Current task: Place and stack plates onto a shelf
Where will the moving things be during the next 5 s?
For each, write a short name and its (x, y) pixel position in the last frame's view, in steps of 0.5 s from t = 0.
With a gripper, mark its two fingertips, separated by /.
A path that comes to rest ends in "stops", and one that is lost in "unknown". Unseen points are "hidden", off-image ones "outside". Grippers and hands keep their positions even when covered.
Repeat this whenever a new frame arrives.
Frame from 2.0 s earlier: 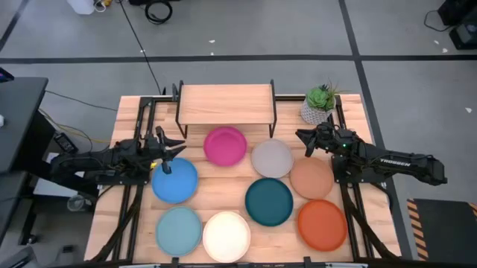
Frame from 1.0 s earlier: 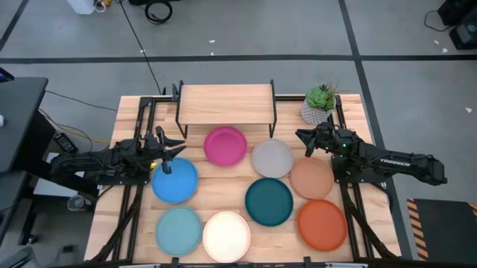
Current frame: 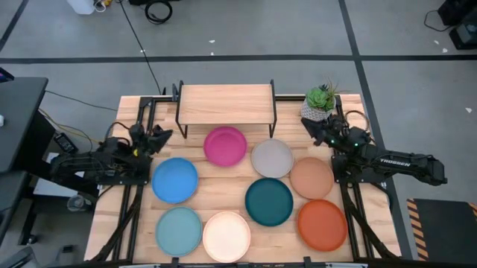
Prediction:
dark teal plate: (269, 202) (269, 202) (269, 202) (269, 202) (269, 202) (269, 202) (264, 179) (259, 157) (255, 136) (253, 123) (251, 111)
robot's left gripper: (173, 131)/(171, 133) (161, 121)/(158, 122) (171, 121)/(170, 123) (168, 118)/(168, 123) (164, 115)/(163, 120) (164, 115)/(163, 120) (164, 115)/(163, 120) (164, 114)/(163, 119) (172, 116)/(172, 122) stops
robot's right gripper: (301, 119)/(302, 118) (312, 114)/(310, 113) (300, 139)/(301, 138) (293, 165)/(295, 160) (285, 185)/(289, 179) (283, 191)/(287, 185) (281, 191)/(281, 190) (275, 178)/(275, 178) (272, 115)/(272, 115) (265, 91)/(265, 91) (267, 91)/(268, 91)

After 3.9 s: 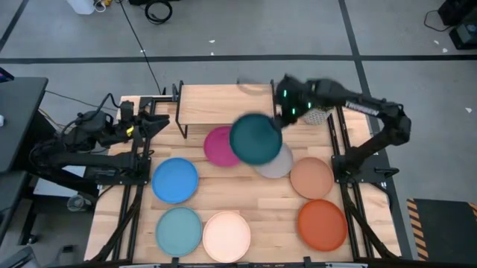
dark teal plate: (256, 138) (253, 126) (251, 113) (249, 100) stops
orange plate: (322, 225) (322, 225) (322, 225) (322, 225) (322, 225) (322, 225) (322, 225) (322, 225) (316, 218) (310, 212) (289, 182)
robot's right gripper: (274, 127)/(274, 127) (266, 93)/(266, 93) (267, 92)/(267, 92) (269, 93)/(273, 92) (277, 89)/(281, 86) (288, 121)/(291, 117) (303, 176)/(303, 171) (303, 210)/(299, 204) (306, 213)/(302, 208) (304, 202)/(304, 202) (287, 161)/(287, 161)

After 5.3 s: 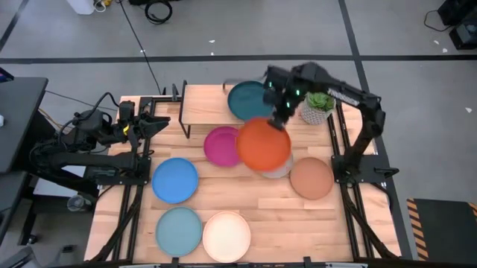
orange plate: (263, 144) (259, 125) (254, 107) (252, 100) stops
blue plate: (174, 180) (174, 180) (174, 180) (174, 180) (174, 180) (174, 180) (174, 180) (174, 180) (175, 180) (177, 182) (186, 181)
robot's left gripper: (172, 118)/(170, 123) (170, 114)/(169, 119) (163, 109)/(164, 115) (170, 117)/(170, 124) (182, 156)/(184, 164) (190, 164)/(192, 172) (176, 159)/(180, 164) (165, 160)/(170, 165) (163, 162)/(168, 167) (163, 167)/(167, 170) (168, 172)/(168, 172)
robot's right gripper: (275, 125)/(275, 125) (271, 89)/(271, 89) (270, 89)/(270, 89) (270, 88)/(275, 86) (281, 81)/(286, 77) (274, 104)/(277, 96) (267, 136)/(269, 128) (259, 147)/(261, 139) (259, 150)/(261, 142) stops

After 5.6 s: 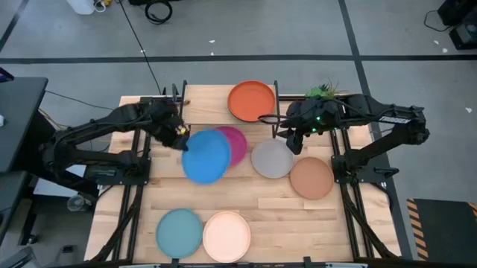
blue plate: (206, 156) (233, 126) (245, 101) (250, 92) (253, 92) (253, 95) (252, 99) stops
robot's left gripper: (188, 149)/(188, 149) (216, 116)/(216, 117) (225, 90)/(225, 90) (233, 85)/(233, 85) (234, 81)/(234, 81) (230, 86)/(230, 86) (232, 89)/(232, 90) (234, 81)/(238, 83) (239, 111)/(241, 116) (234, 140)/(234, 145) (213, 183)/(213, 189)
robot's right gripper: (278, 134)/(281, 127) (284, 125)/(288, 120) (284, 121)/(288, 115) (282, 109)/(287, 104) (281, 100)/(286, 95) (279, 100)/(283, 95) (279, 102)/(282, 96) (280, 103)/(284, 97) (290, 108)/(294, 103) stops

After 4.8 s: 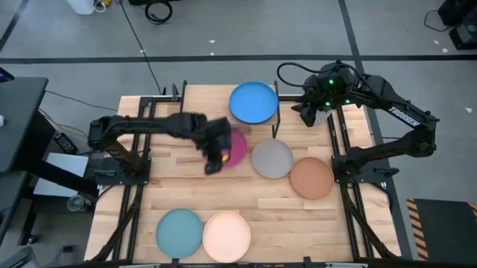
light teal plate: (179, 233) (179, 233) (179, 233) (179, 233) (183, 225) (193, 204) (202, 183) (213, 122) (206, 104) stops
robot's left gripper: (223, 163)/(223, 168) (201, 202)/(201, 207) (189, 208)/(188, 212) (190, 207)/(188, 213) (187, 208)/(186, 213) (174, 211)/(174, 212) (186, 181)/(186, 181) (193, 111)/(193, 111) (186, 98)/(186, 98) stops

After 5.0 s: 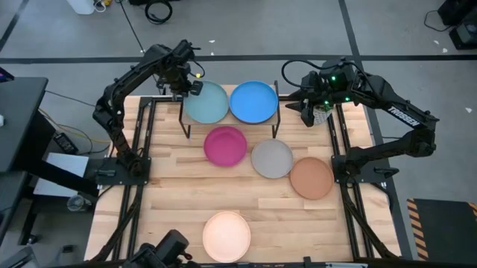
cream plate: (227, 237) (227, 237) (227, 237) (227, 237) (227, 237) (227, 237) (227, 237) (226, 232) (226, 225) (224, 201) (218, 123)
robot's left gripper: (187, 96)/(188, 97) (186, 95)/(192, 96) (209, 109)/(212, 114) (226, 182)/(228, 188) (217, 204)/(221, 209) (219, 212)/(222, 217) (216, 212)/(219, 216) (218, 212)/(220, 216) (219, 217)/(219, 218) (212, 186)/(213, 186) (193, 111)/(194, 111)

